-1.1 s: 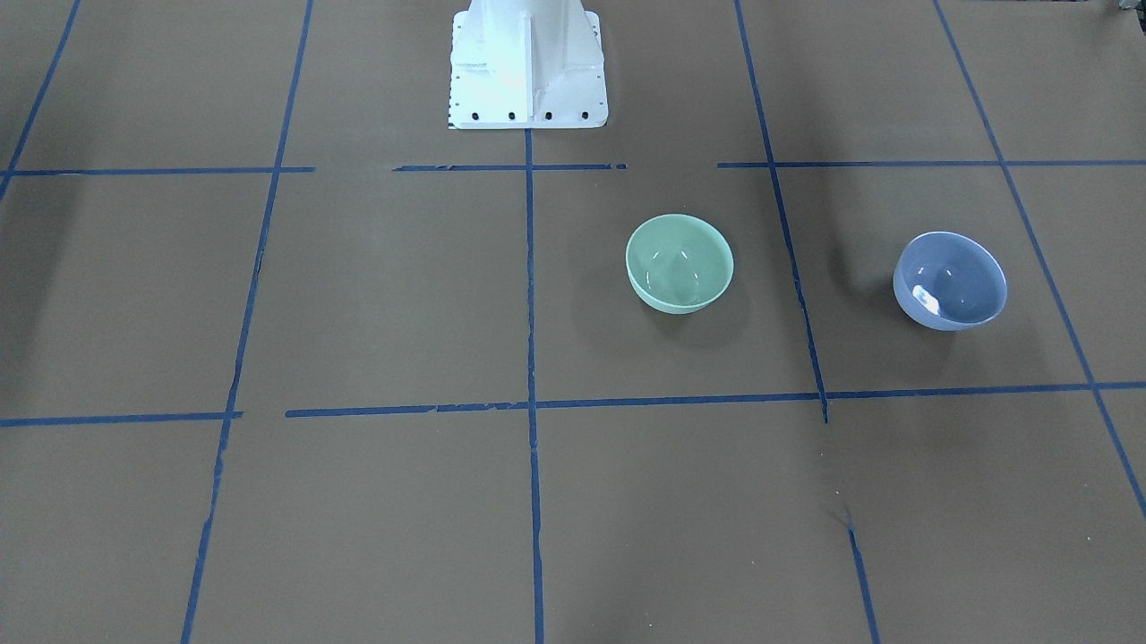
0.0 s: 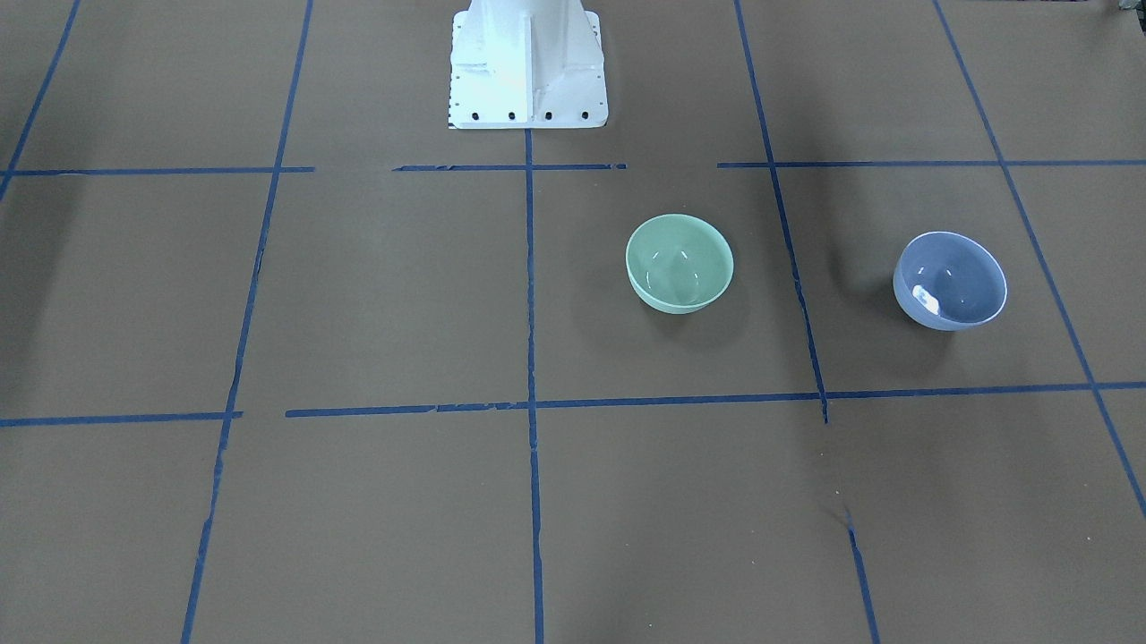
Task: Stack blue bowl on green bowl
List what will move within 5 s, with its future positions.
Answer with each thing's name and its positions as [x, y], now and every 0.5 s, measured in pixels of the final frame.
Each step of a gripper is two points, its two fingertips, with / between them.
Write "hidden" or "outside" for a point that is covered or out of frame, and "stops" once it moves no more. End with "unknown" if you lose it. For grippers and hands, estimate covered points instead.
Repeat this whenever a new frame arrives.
blue bowl: [949, 281] [949, 281] [949, 281] [949, 281] [948, 279] [903, 272] [814, 263] [725, 253] [694, 255] [685, 255] [679, 254]
robot's left gripper: outside [1141, 244]/[1078, 234] [1060, 276]/[1003, 274] [1024, 277]/[972, 277] [994, 279]/[986, 279] [982, 271]/[980, 271] [885, 254]/[883, 254] [756, 238]/[754, 239] [732, 241]/[730, 242] [725, 240]/[722, 240] [721, 238]/[718, 239]

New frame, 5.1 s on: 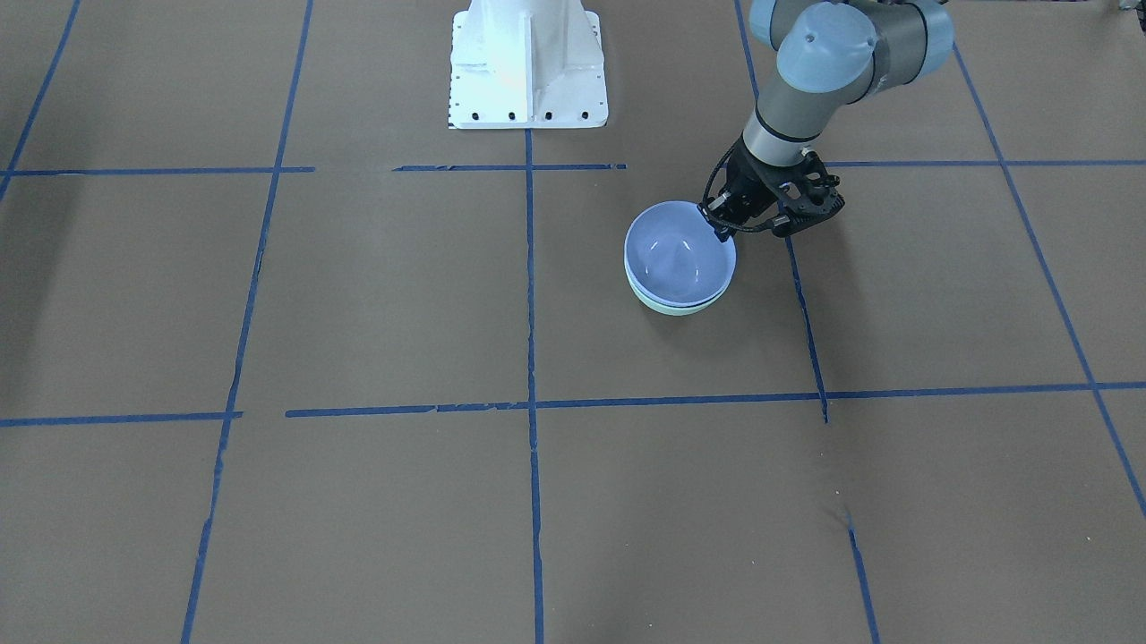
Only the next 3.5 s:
robot's left gripper: [721, 238]/[718, 239] [732, 229]/[707, 239] [823, 223]/[764, 232] [1050, 227]/[980, 217] outside outside stops

